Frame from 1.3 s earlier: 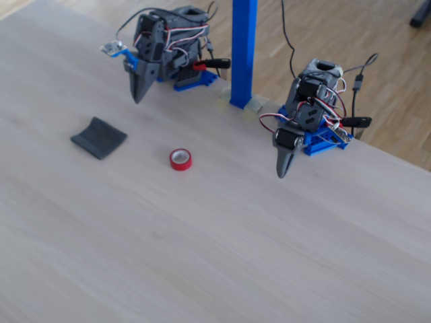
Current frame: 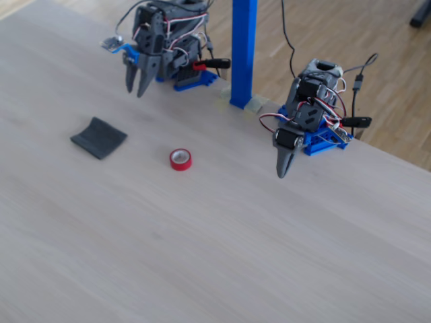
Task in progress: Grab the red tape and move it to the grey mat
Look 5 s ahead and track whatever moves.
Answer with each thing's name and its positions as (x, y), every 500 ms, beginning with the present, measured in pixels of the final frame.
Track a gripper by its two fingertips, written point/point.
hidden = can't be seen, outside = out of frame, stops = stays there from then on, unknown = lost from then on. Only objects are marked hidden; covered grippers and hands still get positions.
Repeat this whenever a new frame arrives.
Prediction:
red tape roll: (181, 159) (181, 159) (181, 159) (181, 159) (181, 159) (181, 159) (181, 159) (181, 159) (180, 161) (182, 161) (149, 147)
left gripper: (129, 93)/(139, 97) (126, 95)/(139, 99) (140, 116)/(155, 118) (155, 136)/(170, 135) (160, 143)/(176, 142) (156, 149)/(172, 148) (157, 155)/(173, 154) (160, 158)/(176, 157) (163, 168)/(178, 164) (170, 165)/(177, 162) (138, 150)/(146, 148)

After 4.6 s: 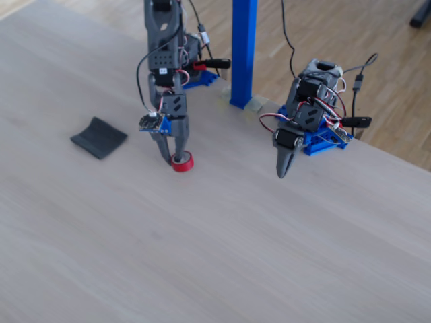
red tape roll: (182, 161) (141, 143) (105, 124) (91, 108) (90, 112) (94, 124) (95, 135) stops
left gripper: (171, 165)/(177, 162) (129, 146)/(138, 144) (94, 123)/(102, 124) (82, 106)/(88, 109) (83, 109)/(88, 112) (86, 122)/(91, 125) (87, 132)/(93, 135) (72, 122)/(88, 135) (73, 102)/(90, 111) (97, 101)/(104, 105) (114, 100)/(116, 102)

